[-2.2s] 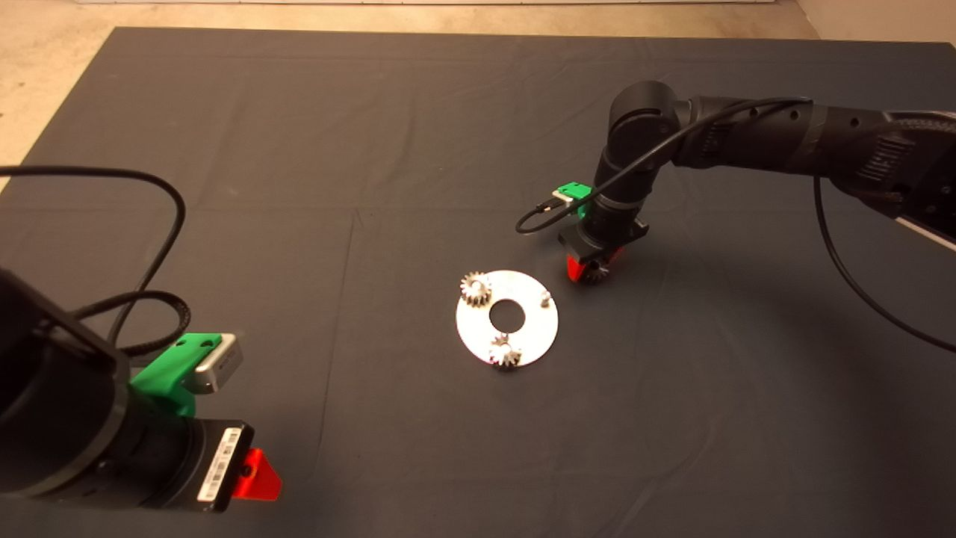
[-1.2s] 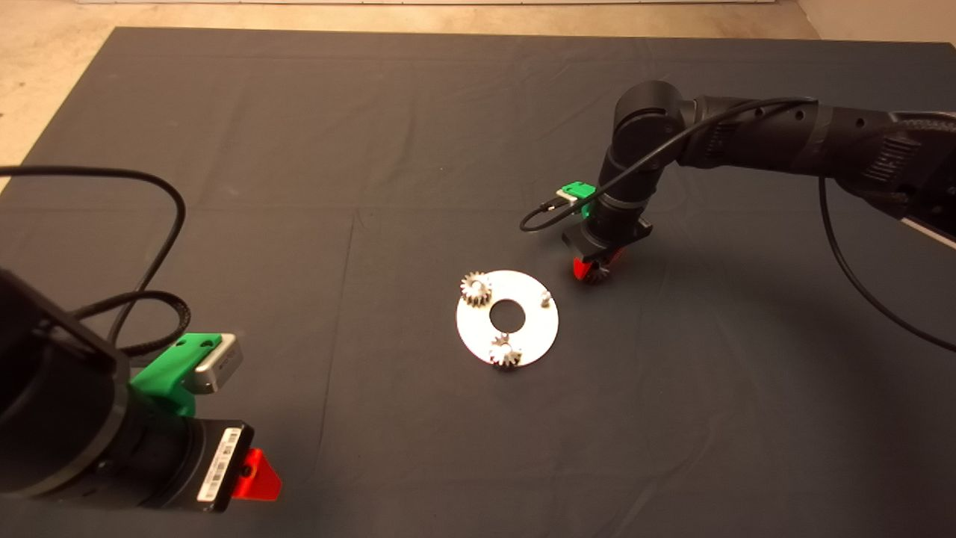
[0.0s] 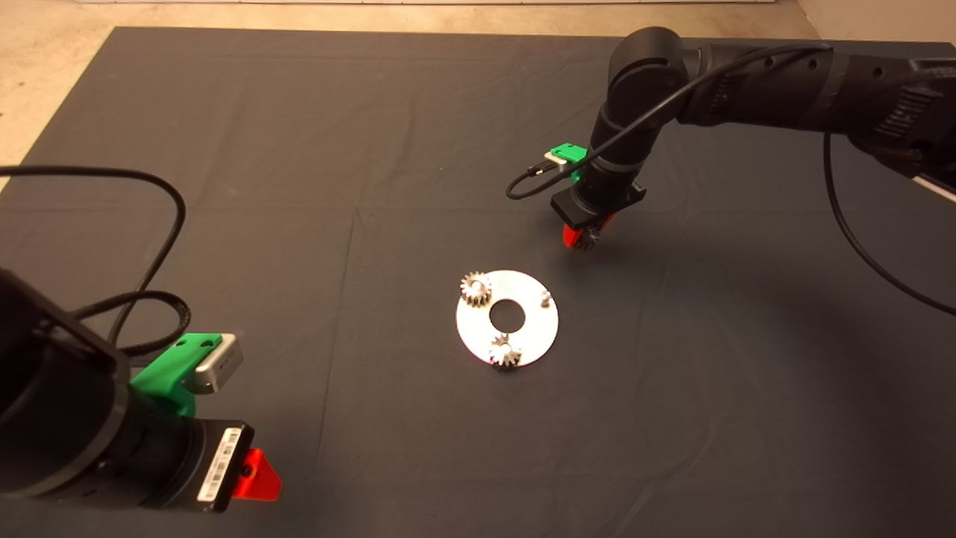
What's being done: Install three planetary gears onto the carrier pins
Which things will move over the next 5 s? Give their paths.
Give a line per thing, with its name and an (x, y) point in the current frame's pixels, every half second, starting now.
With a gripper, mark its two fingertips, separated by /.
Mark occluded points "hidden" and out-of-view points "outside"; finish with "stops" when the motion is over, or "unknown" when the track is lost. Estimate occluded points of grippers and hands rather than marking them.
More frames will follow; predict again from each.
small silver gear: (583, 239) (578, 248) (570, 264) (555, 279) (548, 283) (545, 278) (544, 286) (549, 288) (554, 291) (558, 295) (560, 300)
robot's right gripper: (572, 243)/(593, 234) (566, 251)/(587, 241) (562, 264)/(583, 252) (544, 280)/(564, 266) (535, 286)/(555, 271) (533, 279)/(552, 264) (532, 286)/(551, 271) (541, 290)/(560, 275) (543, 294)/(563, 279) (548, 295)/(567, 281) (548, 301)/(567, 286)

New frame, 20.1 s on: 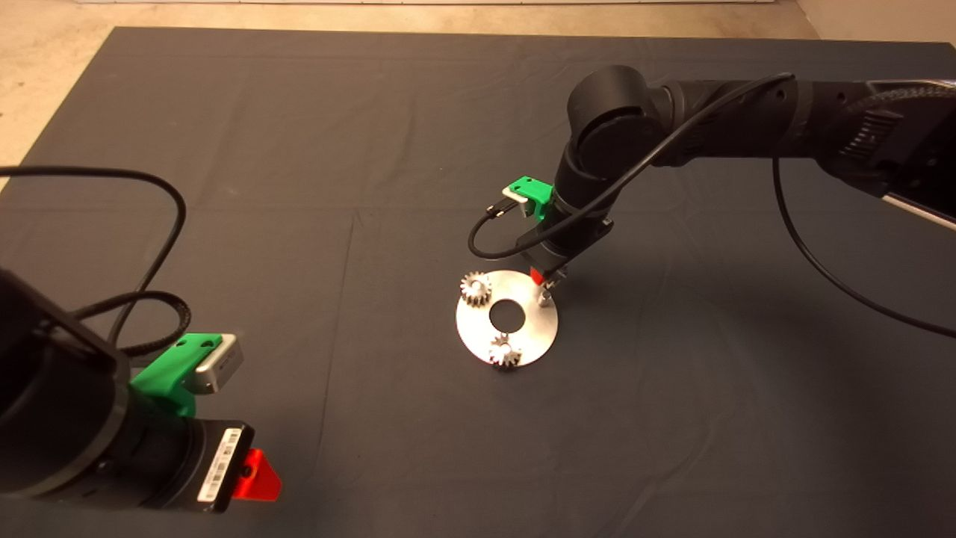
small silver gear: (551, 278) (551, 277) (551, 276) (552, 282) (551, 290) (548, 294) stops
robot's right gripper: (539, 278)/(558, 264) (539, 276)/(559, 263) (540, 278)/(559, 265) (540, 283)/(560, 270) (540, 289)/(559, 276) (537, 299)/(556, 286) stops

